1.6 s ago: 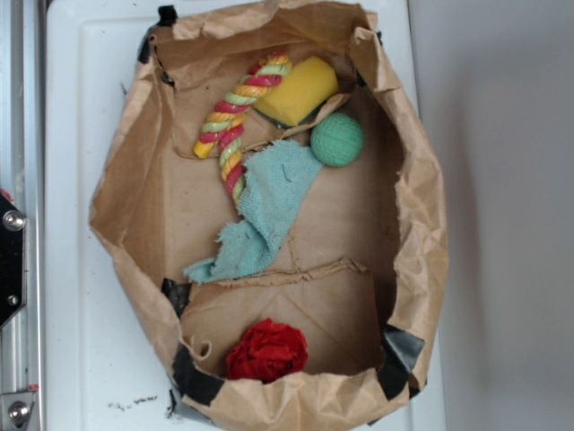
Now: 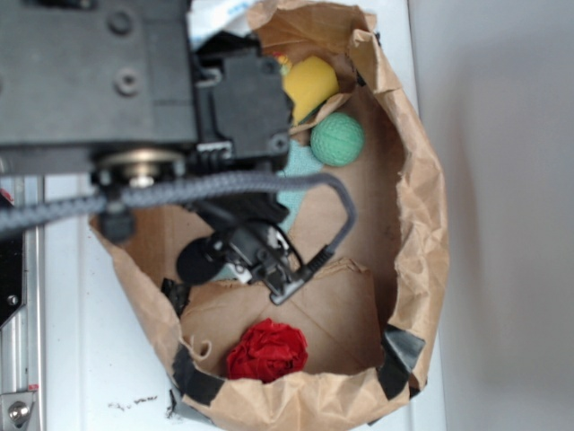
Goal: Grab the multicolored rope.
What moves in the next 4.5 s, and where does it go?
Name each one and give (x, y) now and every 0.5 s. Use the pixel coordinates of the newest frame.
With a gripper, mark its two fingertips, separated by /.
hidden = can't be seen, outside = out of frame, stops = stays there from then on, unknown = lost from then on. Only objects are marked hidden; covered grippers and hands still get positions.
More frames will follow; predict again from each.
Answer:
multicolored twisted rope: (236, 123) hidden hidden (236, 123) (236, 123) (236, 123) (235, 126) (234, 133) (232, 140) (231, 158)
black robot gripper: (172, 184)/(226, 221) (188, 184)/(242, 220) (212, 166)/(263, 201) (239, 124)/(287, 159) (235, 103)/(281, 134) (229, 90)/(273, 118) (223, 106)/(256, 125) (224, 112)/(244, 123) (220, 119)/(244, 130) (211, 150)/(239, 157)

